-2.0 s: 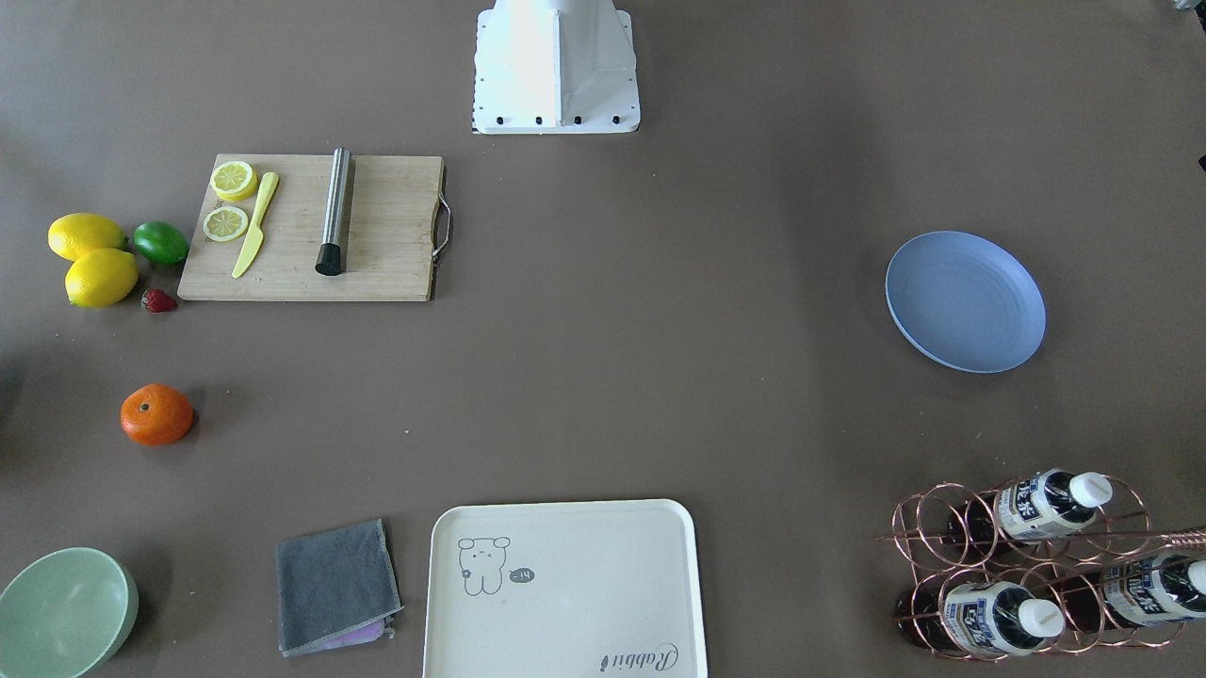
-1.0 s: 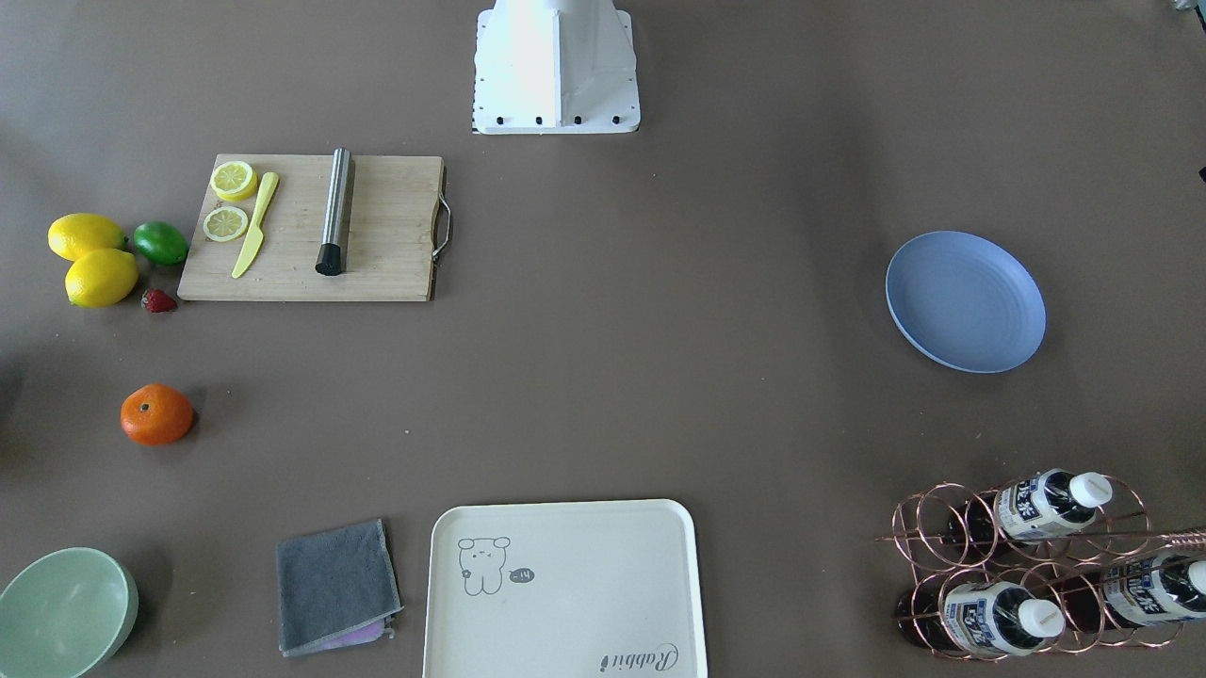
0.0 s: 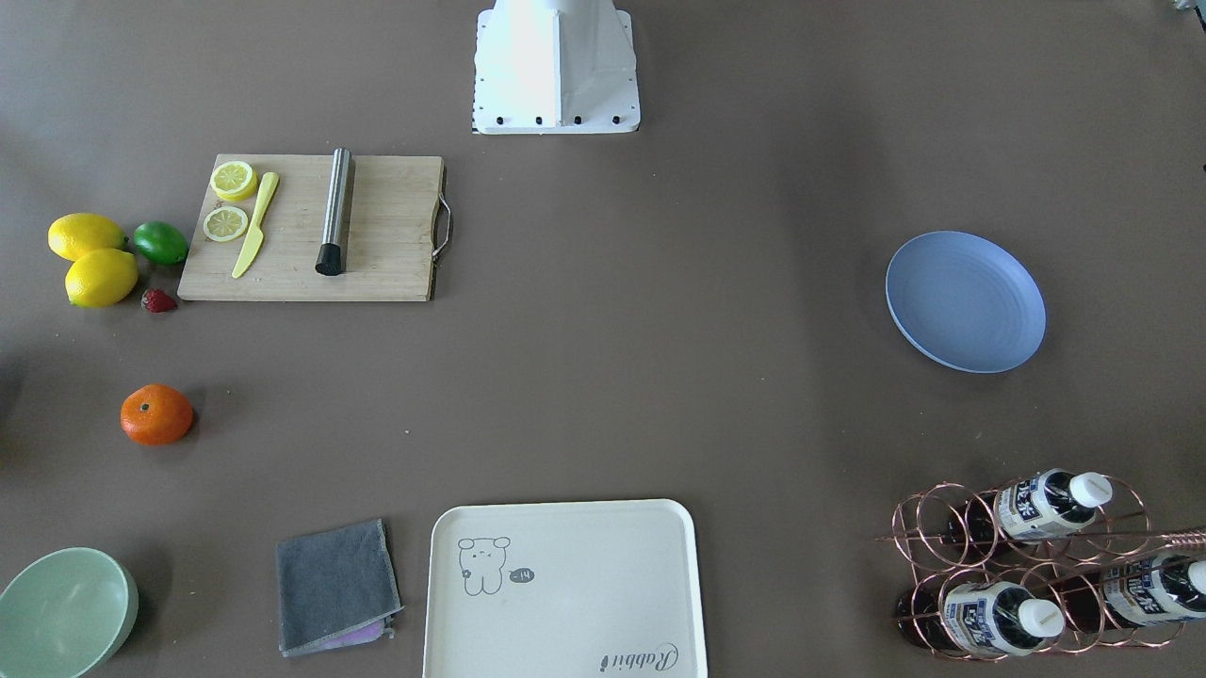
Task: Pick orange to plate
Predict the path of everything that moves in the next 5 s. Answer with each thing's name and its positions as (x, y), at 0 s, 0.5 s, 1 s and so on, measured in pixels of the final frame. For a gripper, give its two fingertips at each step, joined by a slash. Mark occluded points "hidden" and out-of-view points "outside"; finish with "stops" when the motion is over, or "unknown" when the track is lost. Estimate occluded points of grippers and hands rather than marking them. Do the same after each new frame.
blue plate: (965, 301) (965, 301) (965, 301) (965, 301) (965, 301) (965, 301) (964, 301) (936, 301) (871, 306) (806, 310) (668, 304)
robot's left gripper: outside outside outside outside outside/(1165, 222) (1117, 296)/(1057, 287) (1057, 320)/(1007, 313) (1022, 321)/(1012, 320) (990, 318)/(988, 317) (888, 301)/(886, 301) (746, 288)/(743, 288)
robot's right gripper: outside outside outside outside outside outside outside outside outside (23, 292)/outside (118, 354)/(36, 381)

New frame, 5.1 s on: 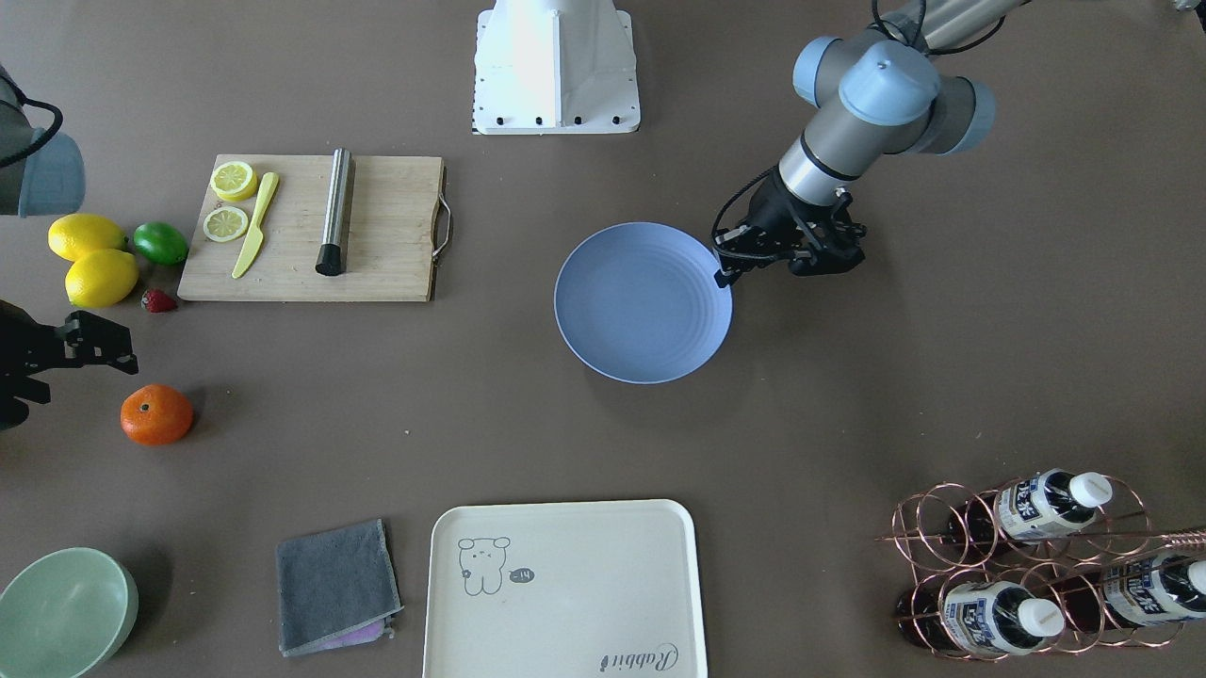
blue plate: (643, 303) (603, 292) (572, 287) (563, 295) stops
orange: (156, 414) (159, 413) (166, 411) (183, 407) (328, 345) (522, 263) (558, 262) (554, 283) stops
robot's left gripper: (722, 284)/(720, 284) (661, 269)/(659, 270) (647, 267)/(645, 267) (645, 265)/(629, 266) (711, 271)/(659, 273) (820, 297)/(761, 295) (850, 303)/(789, 300) (851, 303)/(791, 301) (848, 302)/(788, 299) (900, 307)/(836, 304) (1116, 287)/(1040, 281)
robot's right gripper: (133, 366)/(51, 393) (199, 412)/(123, 436) (200, 412)/(125, 435) (193, 411)/(133, 429) (366, 355)/(308, 365) (555, 263)/(504, 266) (591, 264)/(542, 265) (581, 289)/(532, 289) (583, 295)/(522, 296) (487, 279)/(416, 281) (155, 283)/(67, 297)

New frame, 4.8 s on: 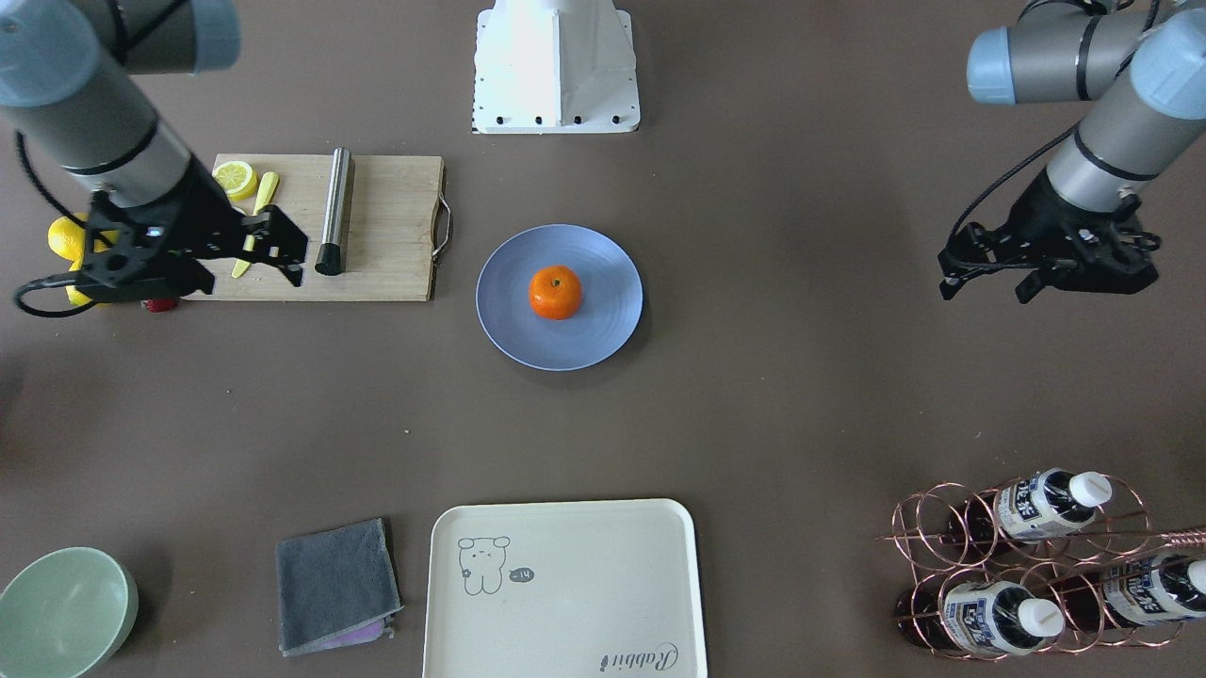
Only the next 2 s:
robot's left gripper: (1015, 300)/(945, 296) outside/(1167, 248) outside outside outside
robot's right gripper: (298, 281)/(217, 289) outside outside outside outside

